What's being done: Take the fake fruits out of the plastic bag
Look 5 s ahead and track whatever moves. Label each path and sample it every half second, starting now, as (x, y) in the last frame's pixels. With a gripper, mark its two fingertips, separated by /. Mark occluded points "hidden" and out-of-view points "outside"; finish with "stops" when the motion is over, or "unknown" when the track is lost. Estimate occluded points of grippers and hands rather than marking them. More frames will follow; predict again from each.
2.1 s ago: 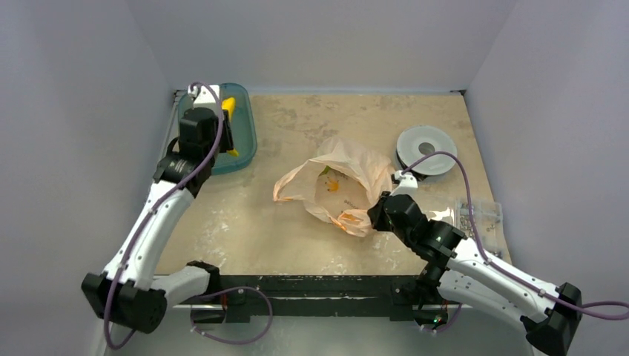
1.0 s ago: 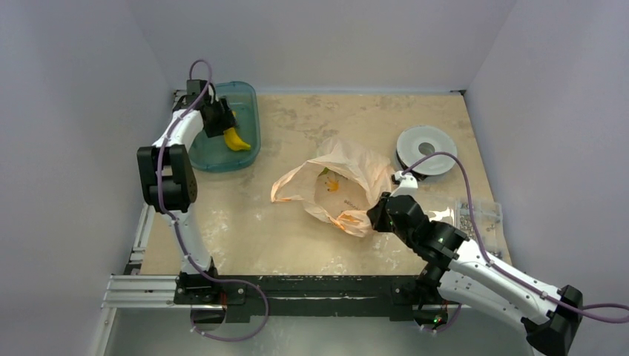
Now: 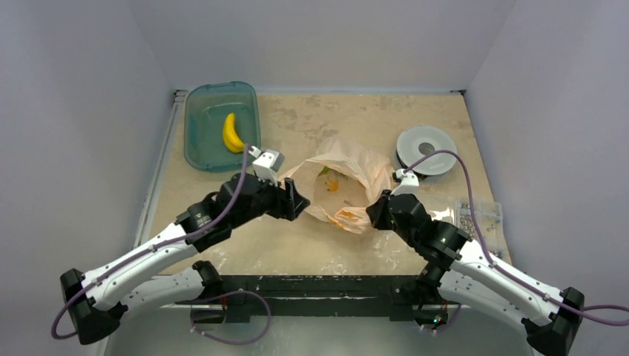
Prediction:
dark round fruit: hidden hidden hidden hidden hidden hidden hidden (342, 188) (297, 196) hidden (225, 153)
robot's left gripper: (291, 194)/(309, 201) (330, 198)/(350, 209) (342, 187)/(359, 193) (333, 181)/(350, 183) (339, 178)/(357, 173) (340, 172)/(353, 162) (335, 168)/(344, 163) (334, 190)/(343, 187) (280, 187)/(293, 189) (217, 133)/(232, 133) (216, 143)/(229, 143)
robot's right gripper: (368, 209)/(369, 209) (368, 208)/(369, 208) (360, 216)/(361, 216) (357, 217)/(358, 217) (357, 216)/(358, 216) stops

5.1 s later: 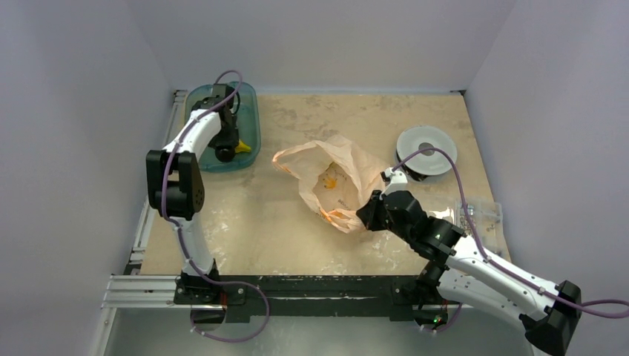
robot's left gripper: (219, 148)/(232, 147) (216, 156)/(238, 154) (241, 152)/(260, 151) (316, 187)/(329, 194) (339, 183)/(347, 186) (333, 159)/(343, 160) (313, 149)/(334, 150) (313, 154)/(339, 149) (319, 160)/(343, 149) (323, 153)/(337, 145) (320, 161)/(324, 159)

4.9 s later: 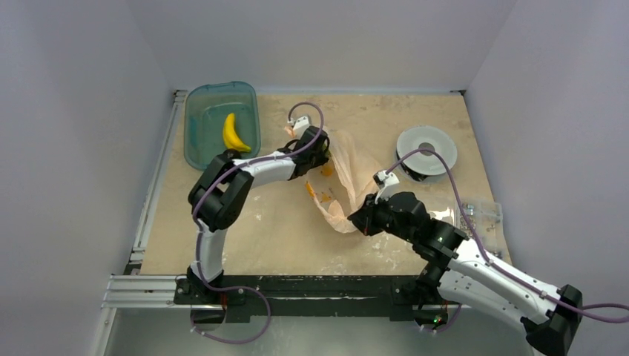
robot's left gripper: (320, 157)/(325, 156) (316, 159)/(336, 154) (313, 154)/(334, 143) (319, 144)/(330, 135) (320, 143)/(322, 141) (317, 147)/(333, 137) (323, 153)/(334, 141) (332, 150)/(339, 137) (332, 149)/(337, 140) (334, 167)/(340, 159) (327, 175)/(337, 169)

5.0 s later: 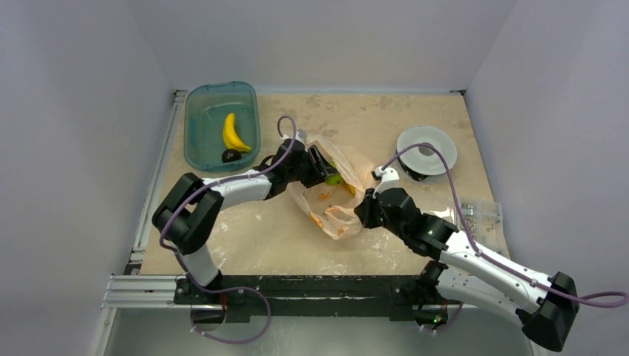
green round fruit: (333, 176) (325, 184) (326, 182) (330, 179) (334, 181) (325, 185) (272, 153) (242, 142) (239, 130) (244, 130) (244, 136)
robot's left gripper: (327, 178)/(337, 172) (310, 190)/(332, 184) (314, 186)/(334, 184) (323, 183)/(331, 183) (327, 186)/(335, 186) (322, 193)/(330, 194) (259, 155)/(268, 153) (233, 150)/(242, 146) (235, 130)/(245, 127) (239, 134)/(248, 132) (236, 141)/(255, 136)
robot's right gripper: (355, 209)/(356, 209) (355, 209)/(356, 208) (354, 209)/(355, 209) (353, 210)/(354, 209) (356, 207)/(357, 207) (364, 202)/(365, 202) (364, 200)/(365, 199) (362, 200)/(363, 200) (359, 201)/(361, 201) stops

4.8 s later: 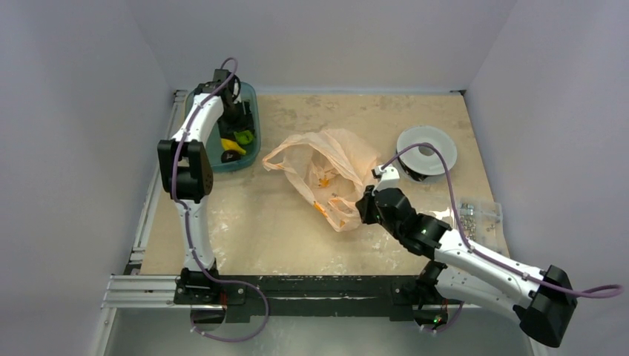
pale orange plastic bag: (329, 176) (328, 175) (333, 178) (338, 182) (339, 181) (338, 180) (312, 188) (311, 189) (313, 187) (318, 189) (324, 192)
robot's left gripper: (237, 140)/(254, 135) (240, 137)/(258, 130) (280, 185)/(294, 183) (314, 200)/(325, 199) (322, 199)/(333, 199) (319, 199)/(331, 200) (315, 204)/(328, 207) (312, 196)/(331, 199) (317, 191)/(340, 193) (328, 187)/(339, 188) (324, 195)/(334, 197)
robot's right gripper: (357, 203)/(358, 203) (356, 204)/(357, 203) (352, 206)/(353, 206) (363, 215)/(371, 216) (355, 198)/(385, 196) (364, 191)/(365, 191) (340, 195)/(341, 194) (339, 195)/(340, 195) (339, 196)/(340, 196) (341, 202)/(342, 201) (349, 203)/(350, 203)

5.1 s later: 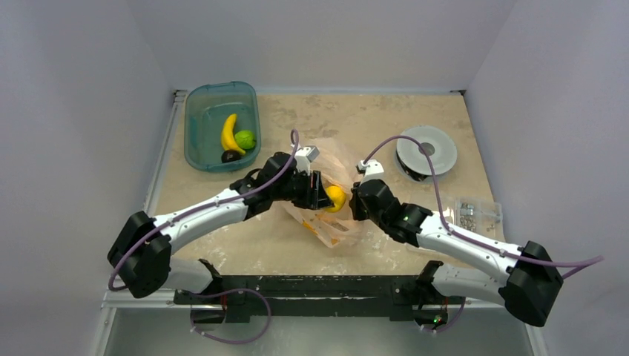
yellow pear: (333, 198) (284, 168) (265, 178) (257, 183) (256, 182) (260, 188) (263, 188) (274, 180) (286, 155) (242, 129) (207, 126)
pale orange plastic bag: (325, 192) (329, 182) (325, 178) (323, 176) (327, 176) (335, 178) (338, 179) (332, 182) (322, 184) (331, 182) (339, 181)
robot's left gripper: (322, 201)/(331, 203) (280, 181)/(290, 182) (229, 136)/(242, 132) (228, 135)/(228, 134) (238, 188)/(257, 172) (248, 194)/(267, 175) (262, 189)/(271, 177) (263, 168)/(277, 162) (285, 153)/(301, 165) (231, 109)/(253, 108) (193, 122)/(213, 113)
robot's right gripper: (350, 203)/(351, 203) (364, 203)/(366, 203) (357, 193)/(359, 193) (364, 188)/(365, 188) (368, 190)/(370, 190) (373, 193)/(374, 193) (373, 193)/(374, 193) (366, 196)/(367, 196) (357, 191)/(359, 191) (373, 190)/(374, 190) (377, 189)/(378, 190)

